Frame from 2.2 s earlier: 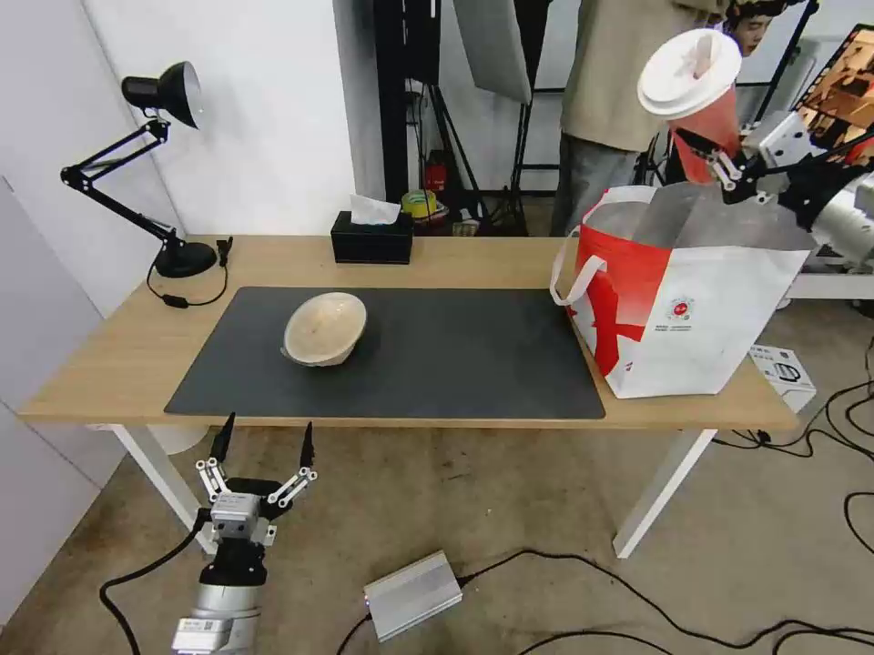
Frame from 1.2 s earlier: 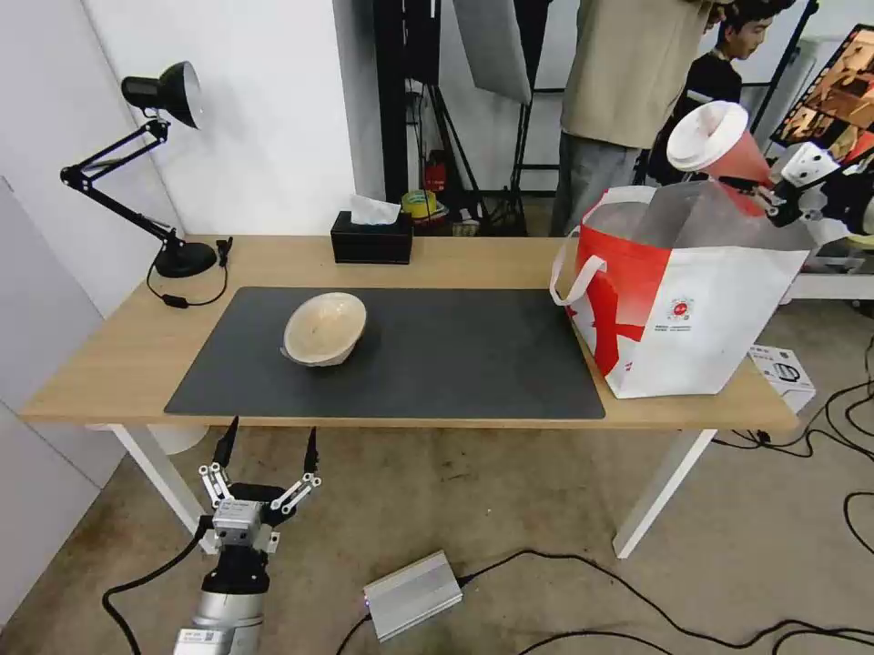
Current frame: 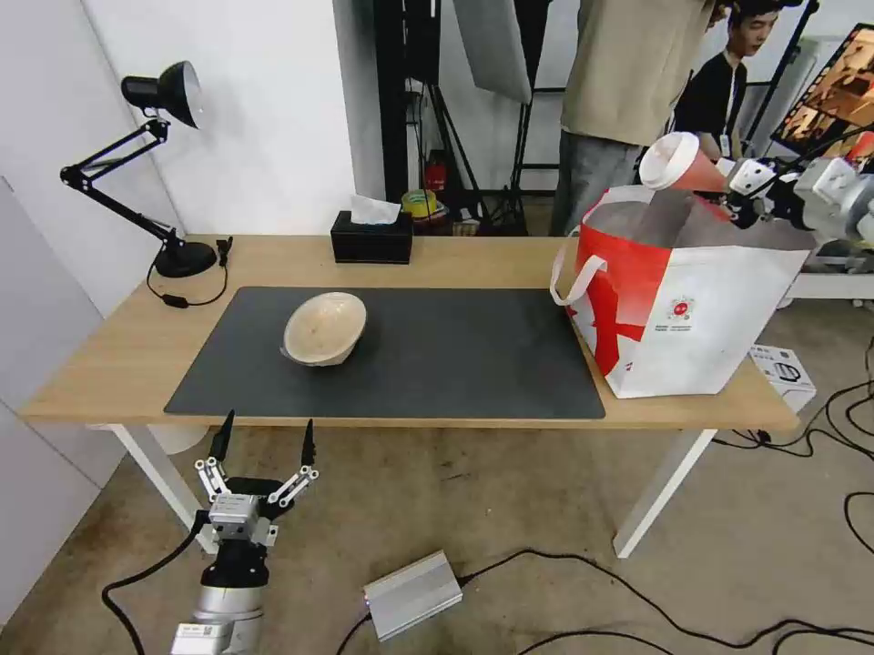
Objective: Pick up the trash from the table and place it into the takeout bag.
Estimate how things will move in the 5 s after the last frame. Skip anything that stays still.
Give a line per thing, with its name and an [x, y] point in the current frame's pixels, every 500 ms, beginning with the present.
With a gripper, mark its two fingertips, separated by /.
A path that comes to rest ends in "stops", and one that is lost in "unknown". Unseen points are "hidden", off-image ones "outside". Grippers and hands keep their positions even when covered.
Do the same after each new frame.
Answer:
red paper cup with white lid: [687, 172] [683, 180] [678, 189] [675, 194] [671, 201] [658, 233] hidden hidden hidden hidden hidden
robot's right gripper: [701, 188]/[700, 190] [696, 203]/[695, 205] [694, 209]/[692, 210] [692, 209]/[691, 211] [698, 204]/[689, 216] [711, 189]/[682, 230] [719, 185]/[682, 236] [723, 188]/[685, 239] [727, 185]/[688, 236] [730, 157]/[685, 211] [743, 111]/[688, 173]

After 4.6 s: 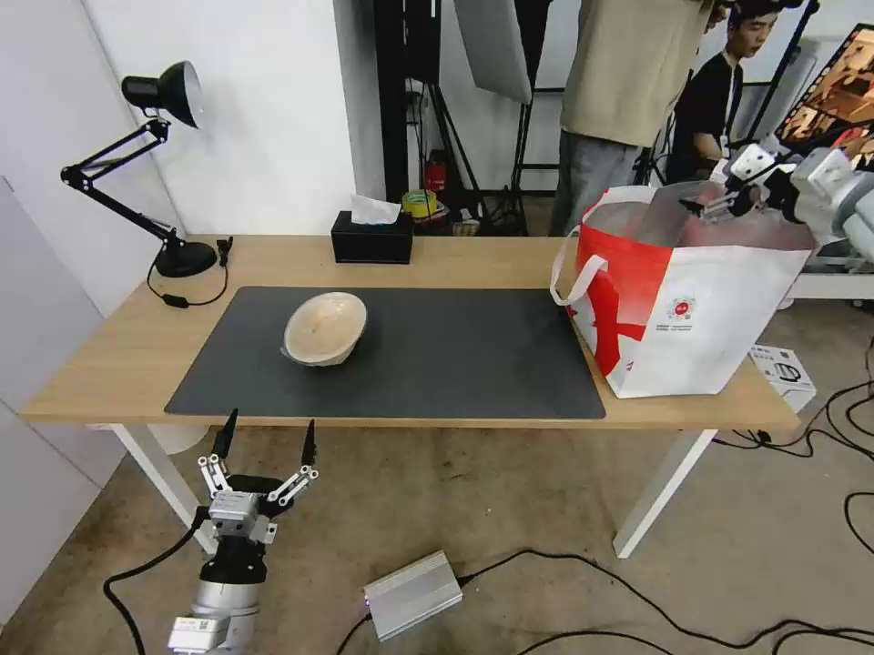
robot's left gripper: [234, 415]/[313, 425] [234, 415]/[314, 426] [234, 415]/[314, 427] [231, 414]/[312, 425] [218, 415]/[301, 424] [208, 418]/[293, 424] [210, 416]/[296, 423] stops
robot's right gripper: [731, 145]/[684, 200] [750, 104]/[692, 168] [773, 52]/[698, 125] outside/[684, 70] [734, 32]/[639, 82] [675, 124]/[594, 161] [682, 190]/[599, 225] [659, 271]/[581, 300] [637, 313]/[561, 342] [634, 351]/[559, 378] [636, 374]/[562, 401]

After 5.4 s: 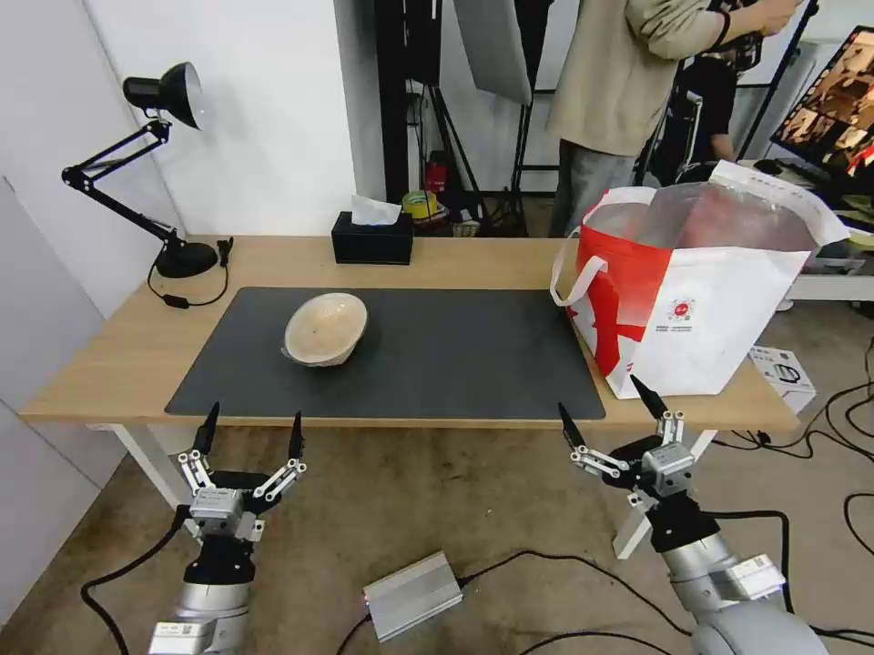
robot's left gripper: [215, 409]/[300, 417] [220, 403]/[304, 412] [224, 353]/[308, 370] [237, 311]/[315, 339] [264, 282]/[330, 321] [313, 277]/[363, 324] [367, 268]/[406, 319] [377, 281]/[408, 332] [353, 281]/[385, 332] [319, 305]/[355, 353] [317, 315]/[354, 363]

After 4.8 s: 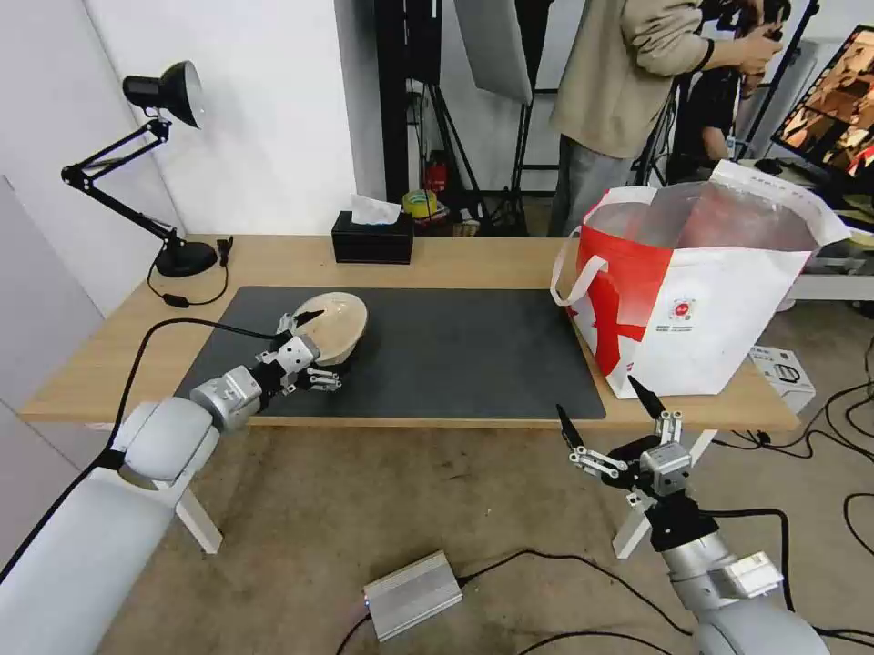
beige disposable bowl: [325, 329] [325, 329] [325, 329] [325, 329] [325, 329] [325, 329] [328, 326] [324, 323] [317, 320] [318, 307] [361, 261]
robot's left gripper: [319, 312]/[356, 360] [308, 322]/[346, 369] [305, 326]/[342, 372] [298, 332]/[333, 375] [308, 329]/[343, 370] [309, 324]/[343, 365] [309, 319]/[342, 360] [321, 327]/[337, 347] [330, 336]/[330, 337] [331, 329]/[332, 330] [356, 280]/[356, 281]

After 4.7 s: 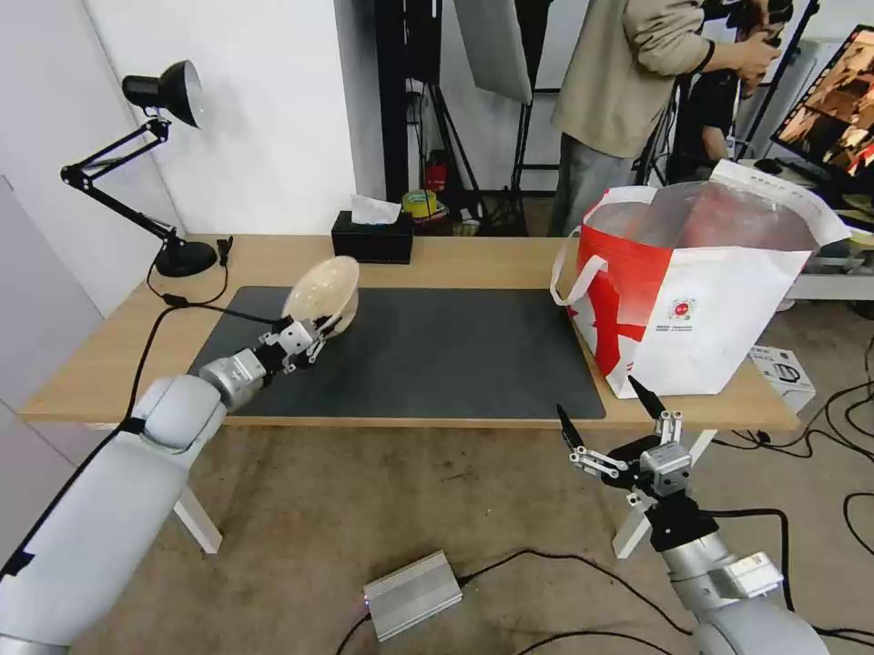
beige disposable bowl: [321, 299] [389, 235] [456, 172] [547, 126] [620, 112] [629, 132] [637, 153] [646, 173] [642, 188] [635, 194] [639, 198]
robot's left gripper: [339, 315]/[339, 316] [380, 254]/[381, 255] [475, 194]/[475, 195] [566, 145]/[566, 146] [624, 151]/[624, 152] [653, 164]/[653, 165] [642, 187]/[641, 188] [634, 209]/[633, 210] [627, 222]/[627, 223] [621, 226]/[620, 227] [620, 232]/[619, 232]

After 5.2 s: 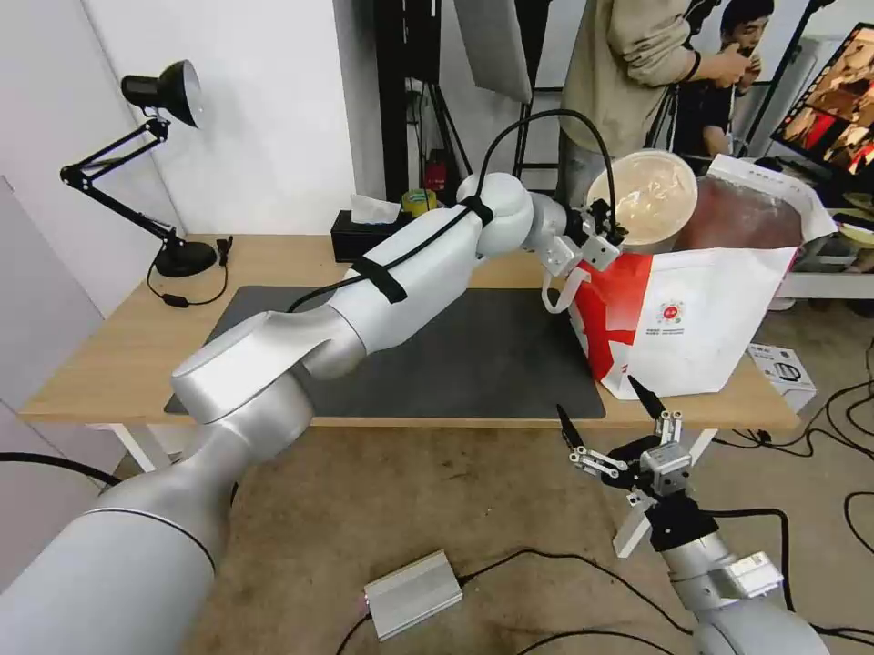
beige disposable bowl: [642, 201] [647, 196] [653, 201] [646, 231] hidden hidden hidden hidden hidden hidden hidden
robot's left gripper: [624, 231]/[622, 234] [625, 229]/[625, 230] [635, 222]/[624, 232] [640, 221]/[623, 235] [647, 220]/[617, 243] [654, 197]/[613, 233] [675, 133]/[624, 191] [669, 69]/[643, 154] [536, 60]/[568, 134] [415, 104]/[473, 148] [326, 155]/[392, 187]

